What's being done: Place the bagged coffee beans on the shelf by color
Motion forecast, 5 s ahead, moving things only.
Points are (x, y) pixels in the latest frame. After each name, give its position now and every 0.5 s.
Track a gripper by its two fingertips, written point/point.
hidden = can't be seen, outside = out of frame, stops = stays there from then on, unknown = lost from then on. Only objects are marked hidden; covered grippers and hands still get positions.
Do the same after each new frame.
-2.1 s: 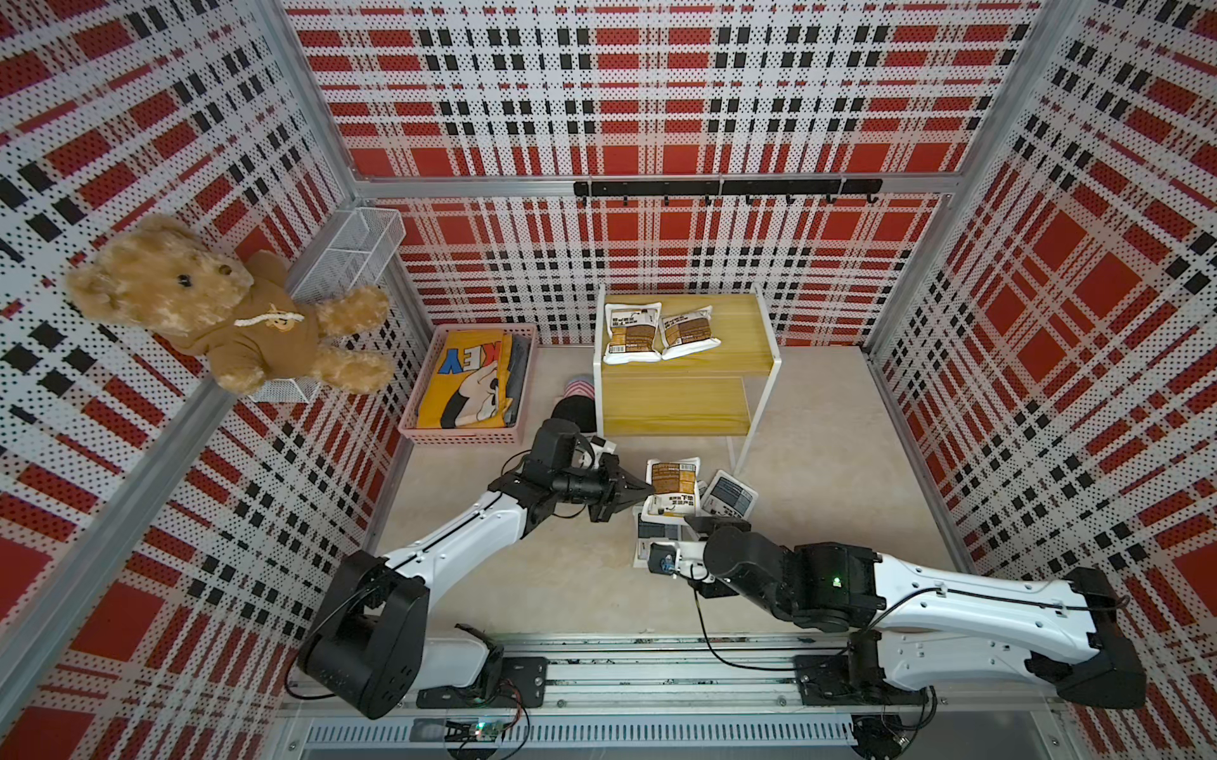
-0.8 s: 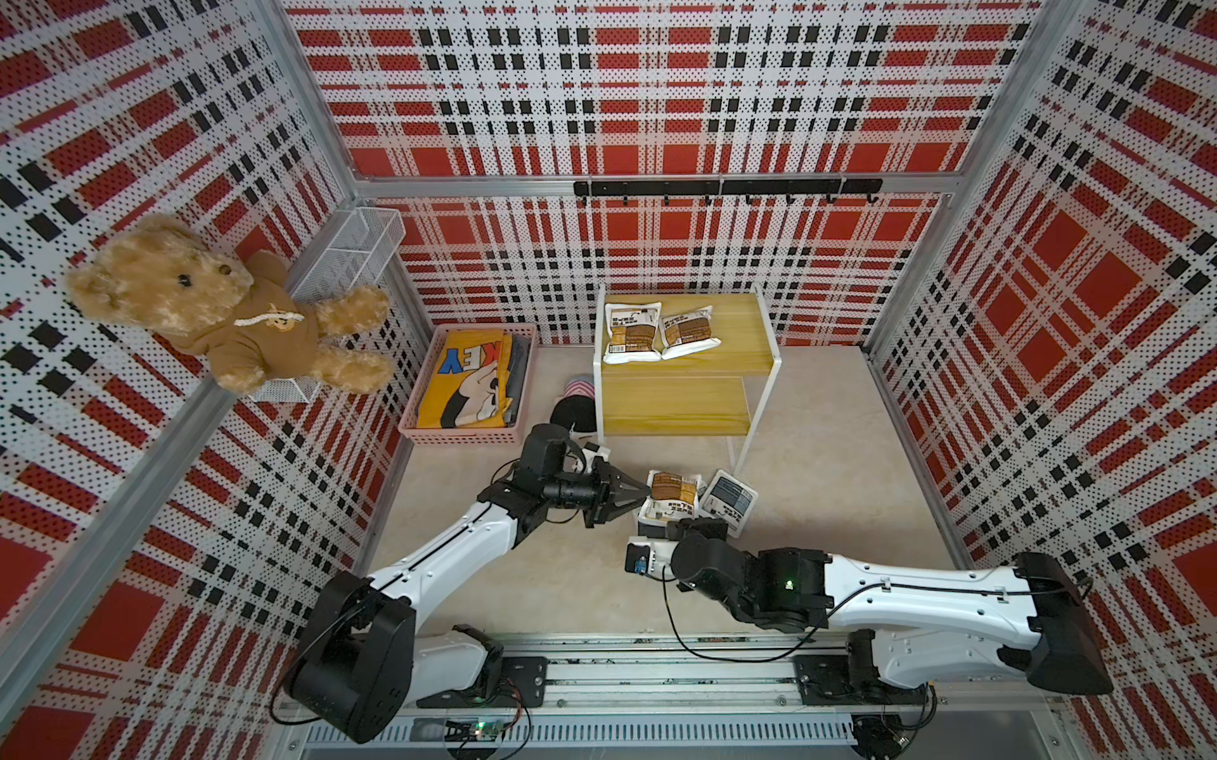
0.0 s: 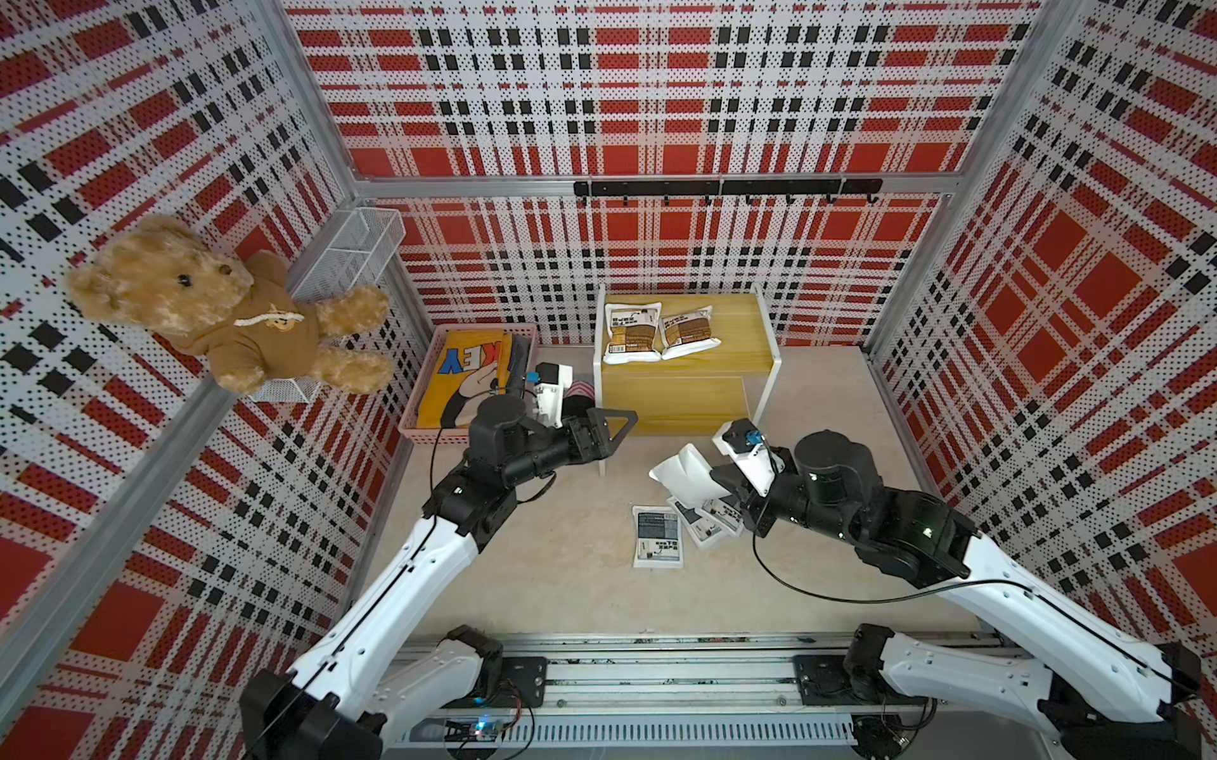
brown-and-white coffee bag: (687, 475) (690, 452) (692, 435) (686, 422) (678, 412) (684, 398) (676, 360) (673, 302) (729, 323) stops
robot's left gripper: (608, 424)/(637, 418) (630, 444)/(687, 484) (610, 431)/(674, 462) (641, 436)/(693, 467) (665, 424)/(681, 433) (681, 426)/(684, 428) (665, 378)/(668, 380) (666, 311)/(668, 312) (714, 314)/(715, 313) stops
robot's right gripper: (711, 476)/(712, 474) (715, 436)/(716, 436) (713, 431)/(714, 431) (700, 414)/(700, 415) (695, 410)/(695, 411) (694, 406)/(696, 409) (752, 362)/(776, 402) (795, 348)/(834, 375) (789, 355)/(834, 376) stops

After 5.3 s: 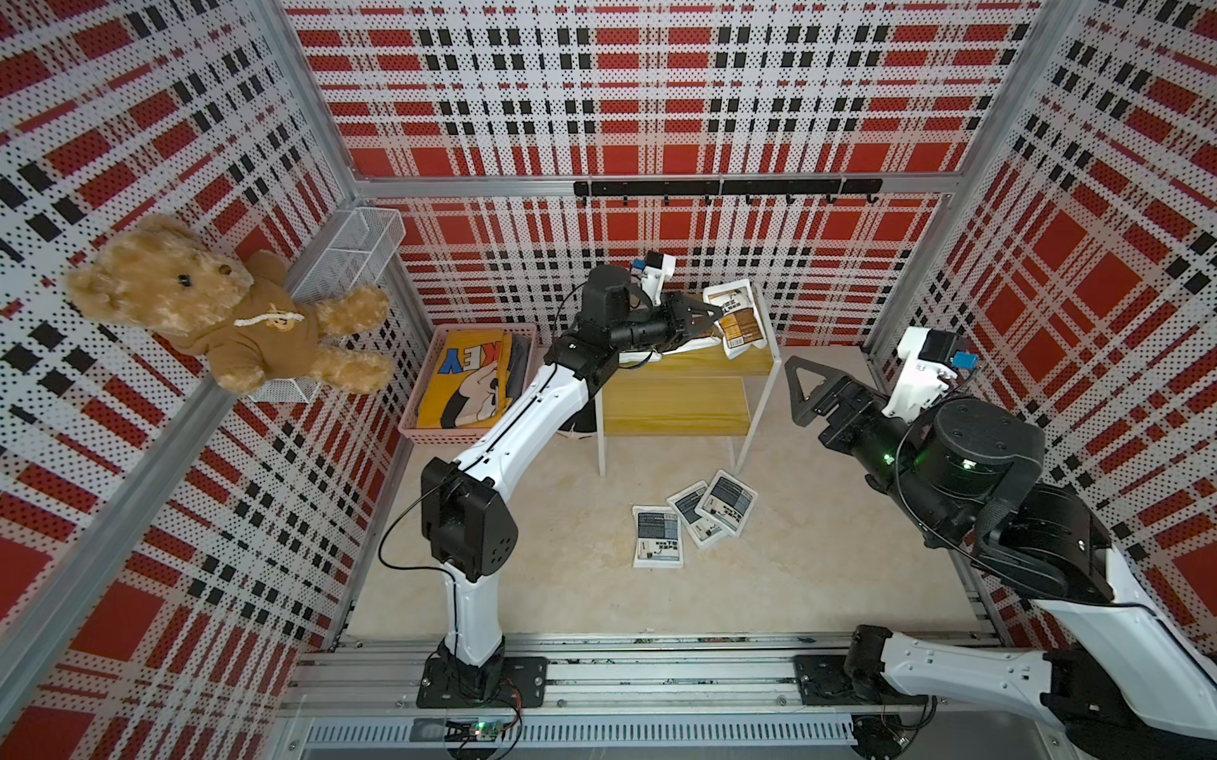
robot's left gripper: (719, 314)/(722, 311) (714, 312)/(724, 302) (692, 285)/(715, 262) (656, 285)/(683, 265) (581, 307)/(611, 292) (575, 319)/(607, 304) (574, 326)/(608, 312) (574, 327)/(608, 313) (560, 338)/(593, 324) stops
robot's right gripper: (790, 361)/(835, 383) (784, 361)/(828, 383) (770, 358)/(815, 379) (727, 317)/(769, 343) (671, 301)/(709, 329) (692, 294)/(727, 325) (689, 293)/(724, 323) (675, 281)/(709, 309) (650, 274)/(681, 300) (651, 285)/(683, 310) (652, 302)/(685, 326)

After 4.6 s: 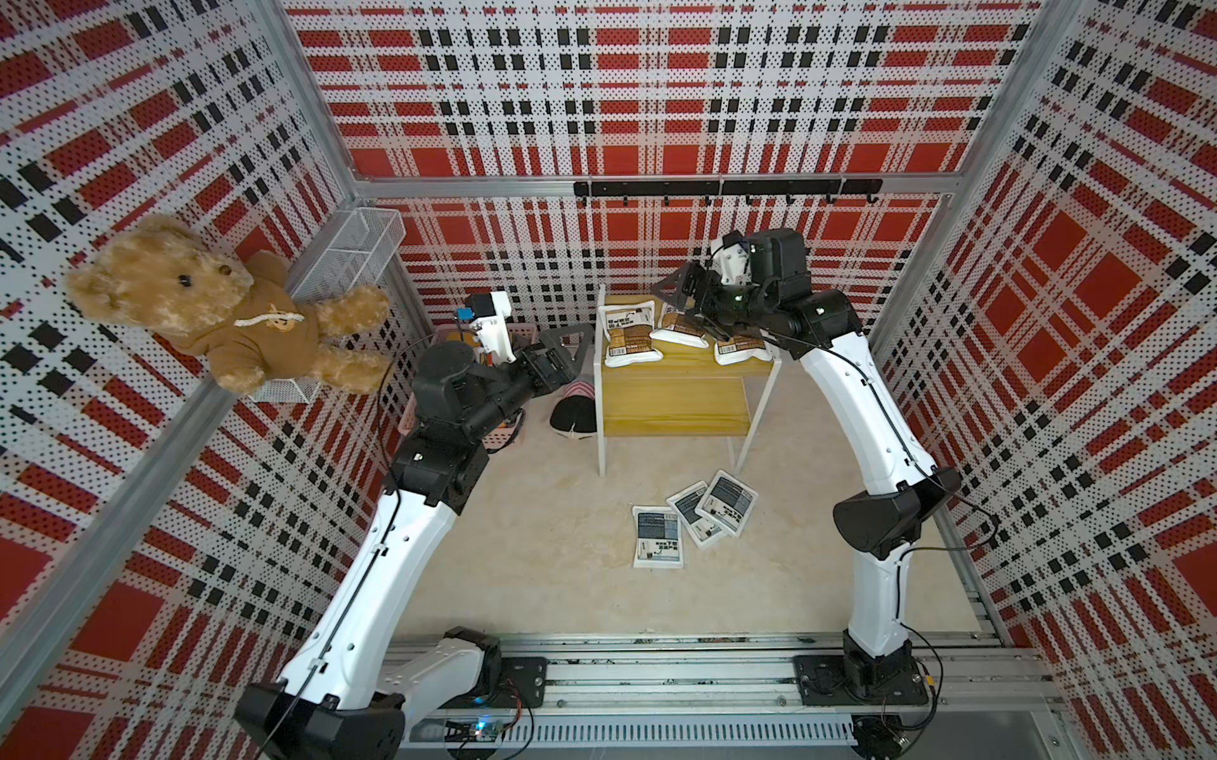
robot's left gripper: (557, 343)/(590, 328) (558, 344)/(590, 328) (561, 345)/(590, 327) (554, 388)/(582, 379) (606, 487)/(643, 489) (585, 493)/(617, 486) stops
robot's right gripper: (653, 289)/(685, 315) (652, 302)/(685, 326) (664, 279)/(696, 300) (680, 398)/(720, 403) (718, 520)/(757, 538) (742, 539)/(763, 564) (738, 540)/(756, 564) (736, 540)/(752, 562) (731, 527)/(744, 545) (731, 526)/(737, 534) (736, 520)/(737, 521)

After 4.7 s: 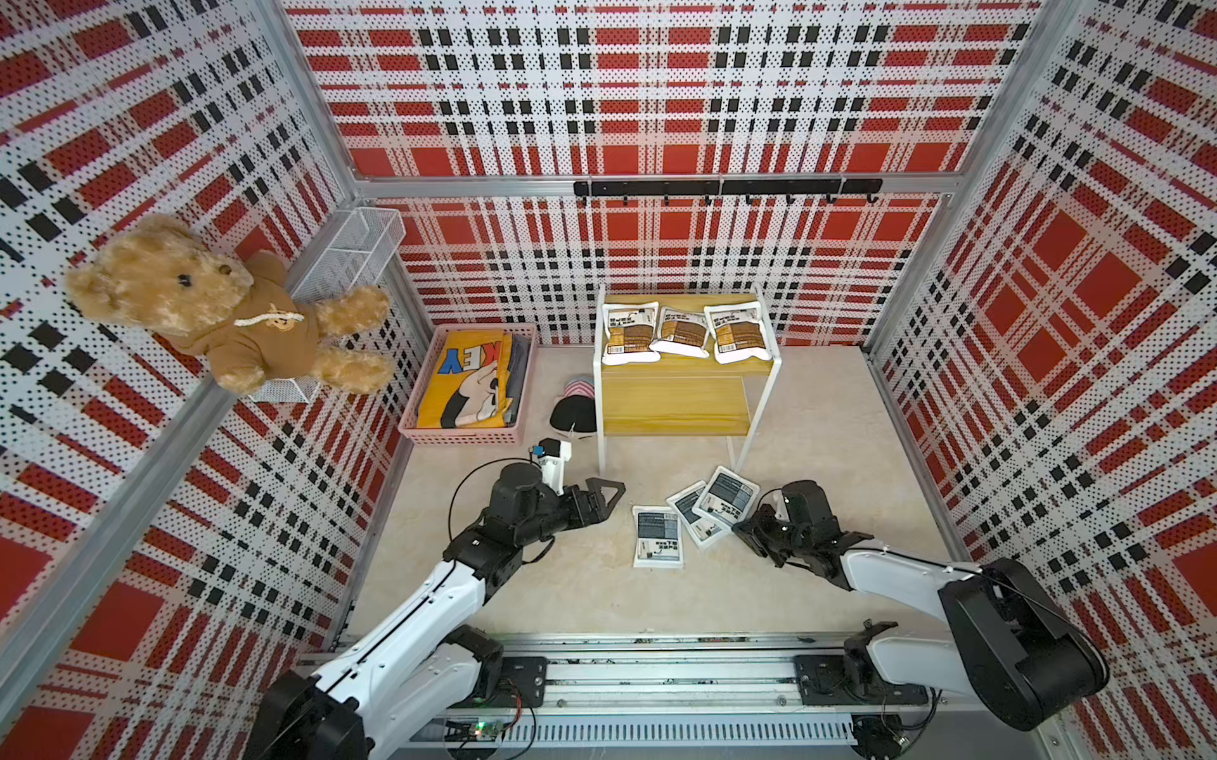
grey-and-white coffee bag: (726, 496) (732, 488) (738, 481) (662, 426) (647, 418) stops
robot's right gripper: (734, 528)/(735, 530) (740, 513)/(741, 514) (734, 508)/(735, 508) (670, 452)/(671, 452) (657, 444)/(658, 444) (665, 438)/(666, 439) (657, 430)/(658, 431) (654, 429)/(660, 432) (655, 430)/(668, 437) (655, 439)/(667, 446) (650, 439)/(661, 445)

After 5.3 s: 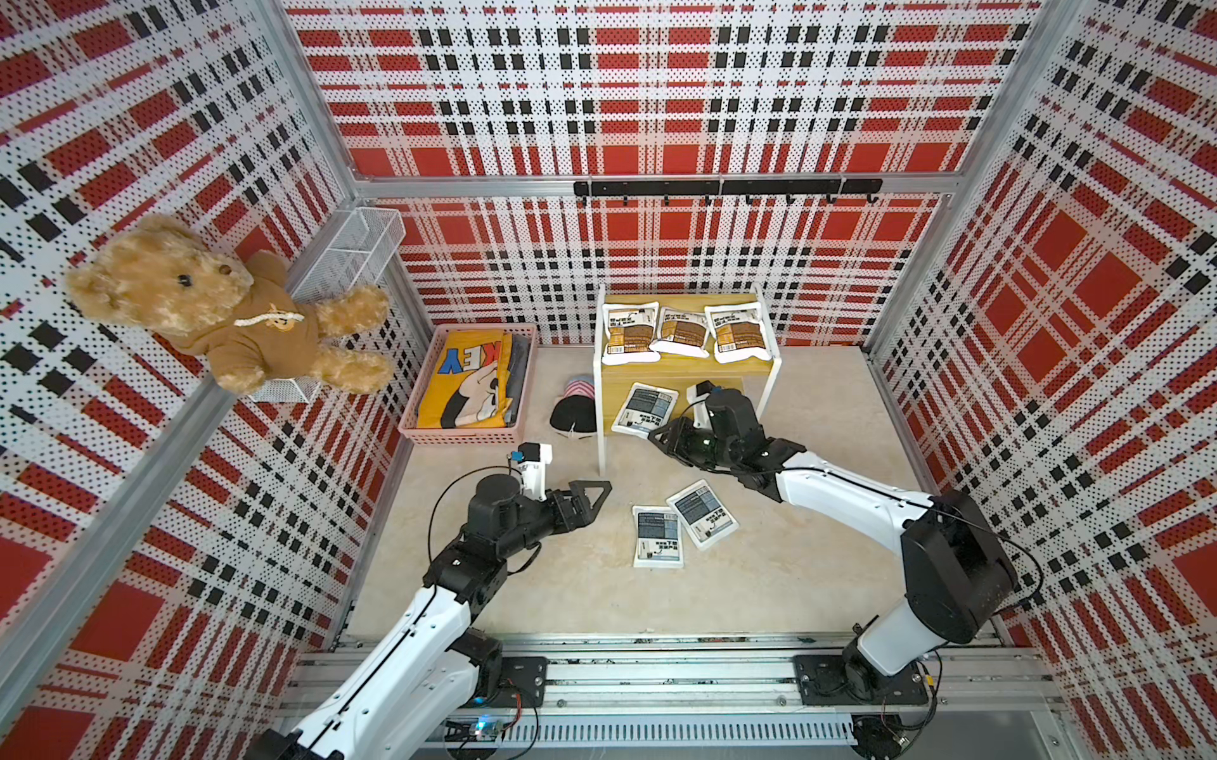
robot's left gripper: (579, 494)/(609, 486) (580, 494)/(609, 486) (580, 494)/(609, 486) (580, 494)/(609, 486) (580, 494)/(609, 486) (580, 494)/(610, 486) (600, 527)/(631, 515) (611, 553)/(642, 541) (614, 553)/(643, 541) (626, 551)/(646, 544) (630, 555)/(640, 551)
robot's right gripper: (648, 437)/(655, 441) (647, 432)/(648, 433) (643, 431)/(644, 432) (642, 432)/(647, 435) (643, 434)/(654, 439) (655, 451)/(671, 457) (692, 551)/(712, 559) (678, 565)/(697, 571) (664, 552)/(682, 558) stops

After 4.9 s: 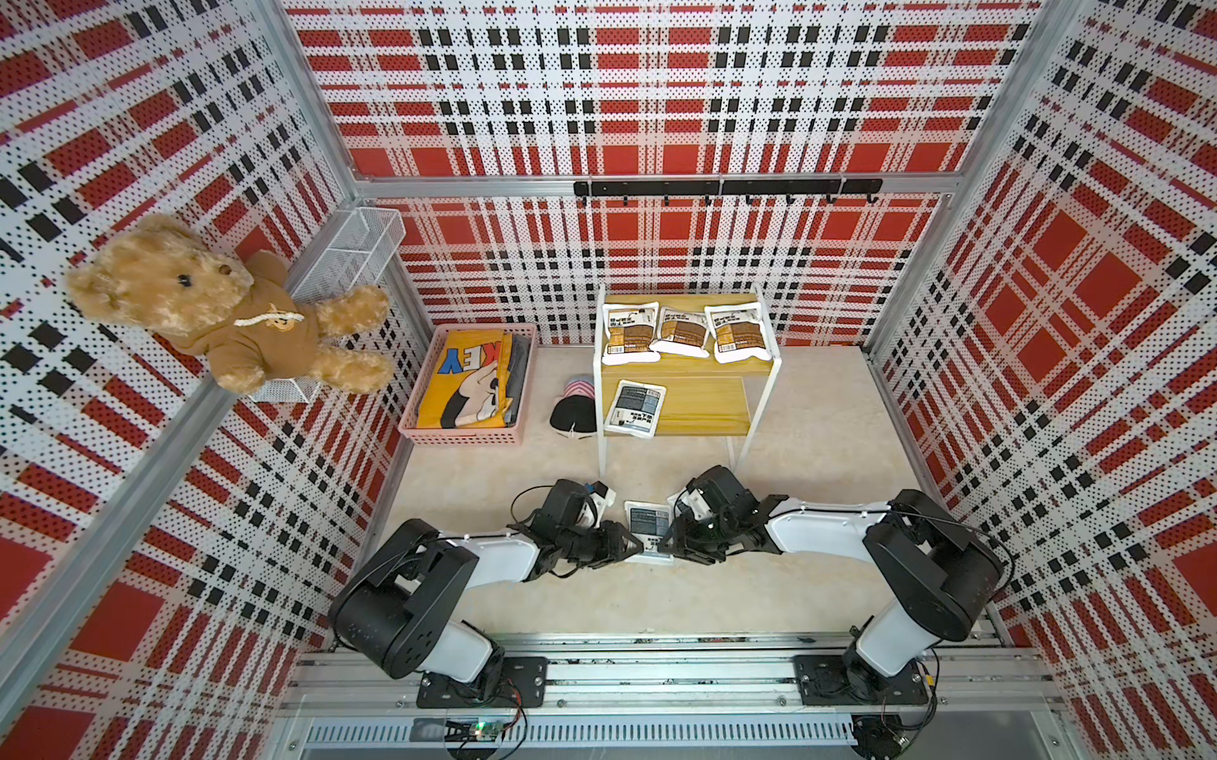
grey-and-white coffee bag: (648, 530) (637, 530) (638, 506) (643, 488) (649, 483) (650, 483) (662, 476) (681, 455) (692, 422) stops
robot's left gripper: (630, 553)/(643, 548) (626, 554)/(629, 552) (628, 526)/(630, 524) (636, 512)/(637, 511) (641, 507)/(642, 506) (642, 507)/(644, 506) (640, 507)/(645, 503) (617, 493)/(626, 487) (600, 497)/(612, 489) stops
robot's right gripper: (658, 550)/(674, 556) (658, 549)/(675, 555) (664, 534)/(685, 542) (662, 505)/(678, 514) (659, 496)/(670, 504) (665, 493)/(669, 496) (670, 491)/(672, 493) (695, 464)/(697, 465) (701, 431)/(704, 433) (698, 433)/(701, 435) (692, 425)/(695, 428)

